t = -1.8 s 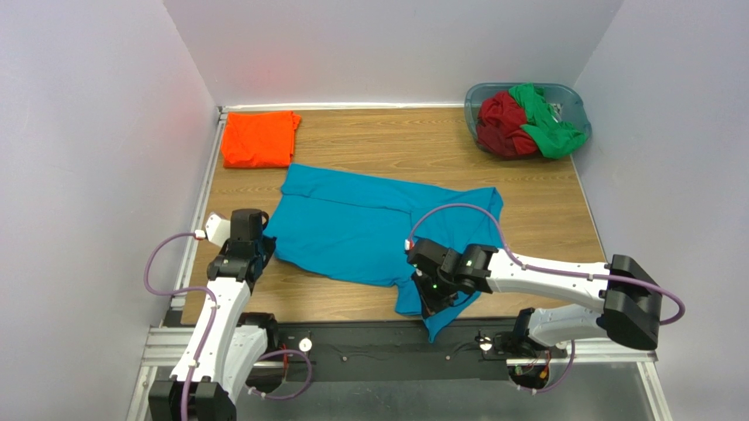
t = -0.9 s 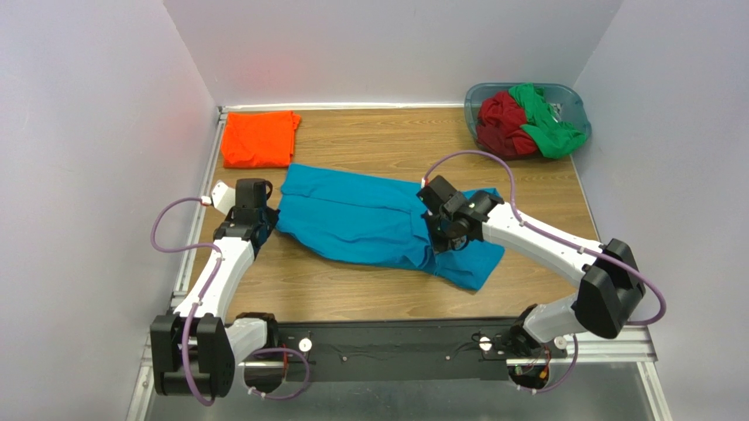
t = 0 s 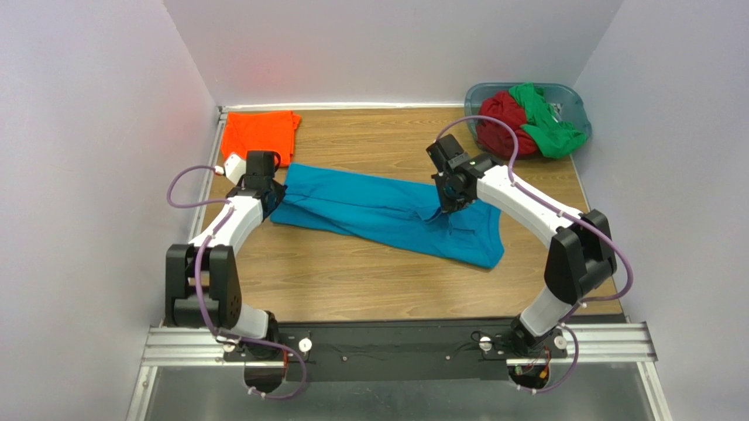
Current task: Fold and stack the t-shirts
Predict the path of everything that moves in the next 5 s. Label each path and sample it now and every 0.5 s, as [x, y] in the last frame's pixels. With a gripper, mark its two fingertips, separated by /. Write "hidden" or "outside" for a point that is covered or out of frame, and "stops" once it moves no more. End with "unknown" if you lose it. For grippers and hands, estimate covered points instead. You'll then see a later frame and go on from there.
left gripper: [282, 192]/[284, 188] [288, 183]/[295, 174] [287, 178]/[298, 166] [295, 178]/[310, 164] [308, 183]/[325, 168] [314, 188]/[330, 174] [310, 201]/[326, 188] [306, 205]/[325, 191] [313, 203]/[335, 191] [324, 218]/[347, 210] [348, 254]/[371, 244]
right gripper: [442, 212]/[447, 213] [439, 201]/[445, 202] [427, 194]/[442, 193] [430, 194]/[451, 191] [432, 205]/[454, 200] [444, 192]/[465, 189] [451, 185]/[473, 184] [447, 199]/[469, 201] [441, 212]/[464, 214] [433, 193]/[456, 195] [411, 162]/[434, 166]

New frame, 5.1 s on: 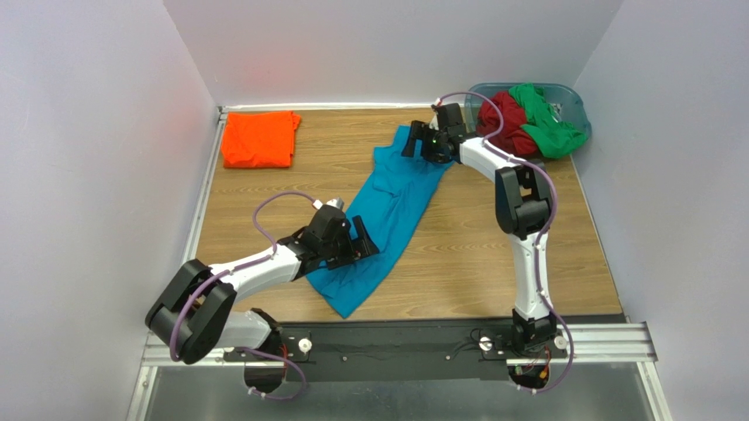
blue t-shirt: [382, 220] [387, 224] [391, 224] [392, 225] [392, 225] [392, 225] [391, 227] [390, 236] [390, 237] [390, 237] [388, 223]
left gripper: [353, 262]/[377, 251] [387, 269]/[411, 261] [395, 262]/[419, 253] [384, 269]/[404, 260] [365, 291]/[375, 284] [354, 304]/[359, 300] [359, 319]/[364, 316] [362, 335]/[367, 331] [364, 337]/[368, 334] [368, 331]/[373, 328] [372, 295]/[376, 292]
right gripper: [406, 156]/[429, 160] [384, 148]/[409, 151] [388, 145]/[414, 144] [404, 159]/[430, 160] [414, 213]/[442, 215] [415, 253]/[443, 253] [418, 309]/[442, 299] [428, 327]/[443, 321] [429, 333]/[438, 330] [432, 331]/[437, 329] [423, 305]/[427, 305]

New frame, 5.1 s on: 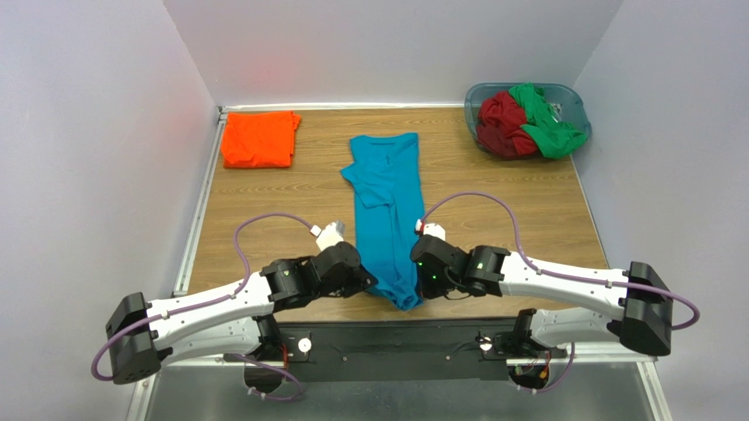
blue t-shirt: [387, 219] [389, 206] [389, 199] stops
left gripper: [373, 285]/[377, 282] [365, 243]/[369, 239] [361, 218]/[365, 214] [359, 209]/[363, 205] [360, 203]/[367, 199] [358, 205]/[373, 197] [347, 217]/[366, 208] [338, 236]/[358, 225] [338, 243]/[357, 231] [344, 246]/[363, 235] [355, 249]/[364, 243]
right gripper: [420, 297]/[425, 298] [420, 257]/[425, 259] [416, 230]/[421, 231] [413, 217]/[419, 219] [409, 210]/[418, 212] [400, 208]/[419, 210] [397, 215]/[419, 214] [386, 216]/[409, 214] [384, 194]/[406, 194] [405, 198]/[428, 200] [420, 225]/[442, 230]

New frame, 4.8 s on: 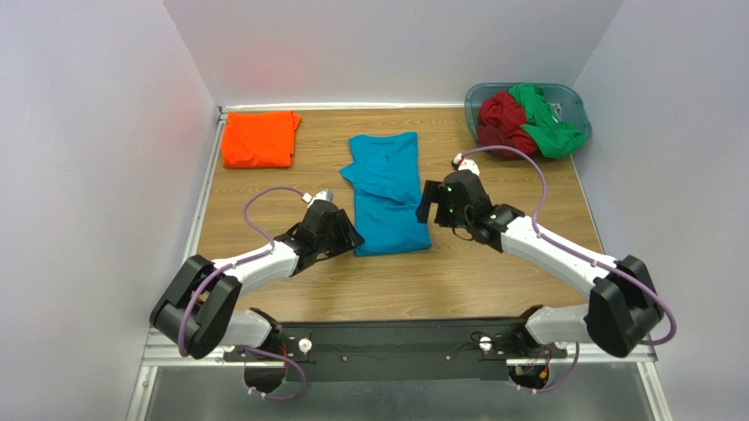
blue t-shirt: [387, 194] [387, 194] [387, 194] [385, 196] [385, 203] [384, 221] [378, 228] [372, 228] [366, 221] [364, 215] [363, 206]
left gripper: [353, 249]/[364, 242] [357, 250]/[364, 245] [358, 250]/[364, 246] [357, 253]/[363, 249] [356, 261]/[362, 256] [359, 262]/[365, 257] [349, 243]/[354, 238] [340, 223]/[344, 219] [333, 205]/[337, 200] [332, 194]/[336, 189] [331, 177]/[339, 170]
right gripper: [419, 221]/[442, 226] [421, 233]/[442, 238] [423, 246]/[439, 248] [424, 250]/[434, 252] [426, 259]/[432, 261] [422, 265]/[427, 267] [418, 248]/[422, 250] [413, 228]/[417, 230] [408, 210]/[413, 212] [407, 199]/[412, 201] [402, 180]/[415, 183]

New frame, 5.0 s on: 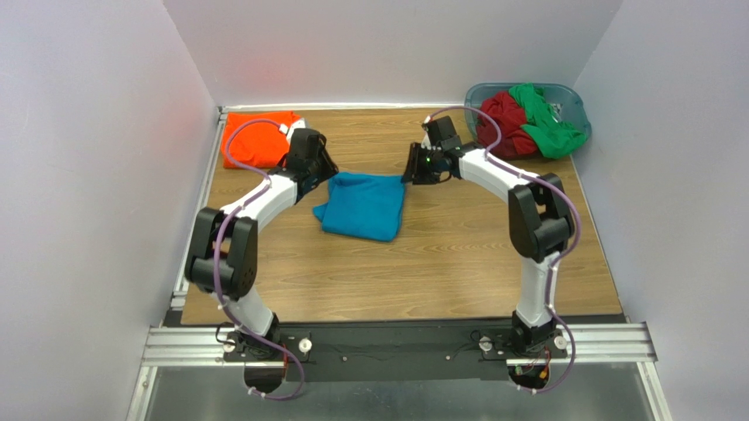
blue t-shirt: [363, 206] [363, 206] [363, 206] [363, 206] [363, 206] [356, 194] [319, 158] [277, 135] [269, 125] [265, 130] [258, 134]
left gripper: [331, 177]/[338, 170] [323, 181]/[345, 170] [321, 198]/[343, 193] [327, 198]/[344, 194] [342, 201]/[349, 198] [341, 186]/[346, 182] [313, 147]/[319, 145] [280, 127]/[287, 124] [272, 117]/[279, 114] [256, 120]/[264, 119] [226, 120]/[262, 121]
right gripper: [403, 180]/[414, 184] [400, 179]/[427, 181] [413, 205]/[441, 206] [420, 214]/[449, 215] [424, 215]/[453, 218] [428, 216]/[456, 219] [433, 214]/[459, 218] [436, 215]/[460, 218] stops

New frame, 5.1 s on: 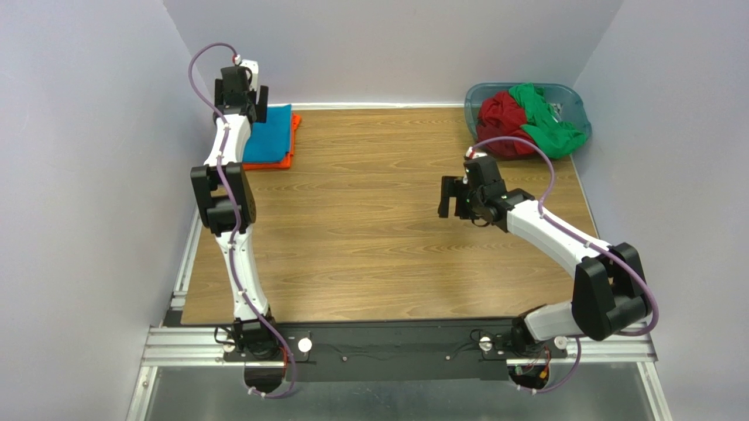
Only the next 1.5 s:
left gripper: [219, 119]/[262, 122] [224, 113]/[272, 112] [272, 157]/[313, 149] [320, 215]/[346, 206]
right gripper: [441, 216]/[462, 218] [447, 213]/[468, 215] [453, 214]/[475, 219] [459, 219]/[481, 226]

